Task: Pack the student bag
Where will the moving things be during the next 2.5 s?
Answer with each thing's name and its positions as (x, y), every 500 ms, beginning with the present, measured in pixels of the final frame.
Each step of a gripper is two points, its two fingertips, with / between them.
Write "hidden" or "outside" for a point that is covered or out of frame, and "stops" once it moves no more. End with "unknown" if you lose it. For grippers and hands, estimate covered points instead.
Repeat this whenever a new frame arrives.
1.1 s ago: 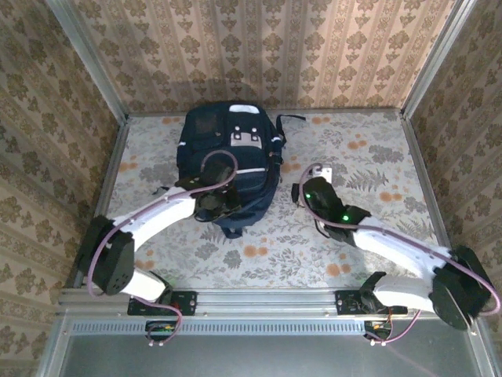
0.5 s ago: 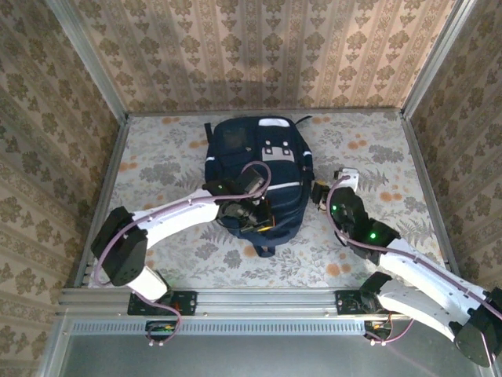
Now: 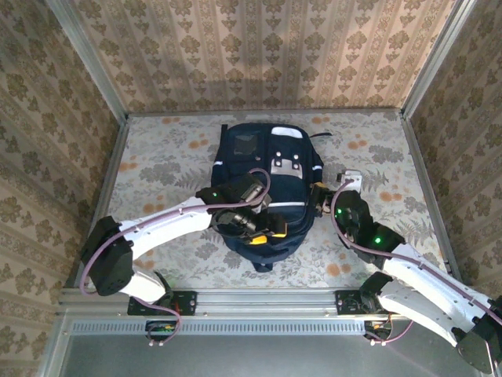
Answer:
robot's left gripper: (267, 240)/(283, 235) (239, 172)/(263, 174) (156, 169)/(185, 168) (152, 183)/(179, 182) (153, 176)/(180, 177) (153, 176)/(180, 176)
robot's right gripper: (320, 184)/(341, 185) (303, 175)/(333, 169) (331, 156)/(364, 157) (354, 175)/(382, 181) (339, 168)/(365, 170) (336, 171)/(363, 172)

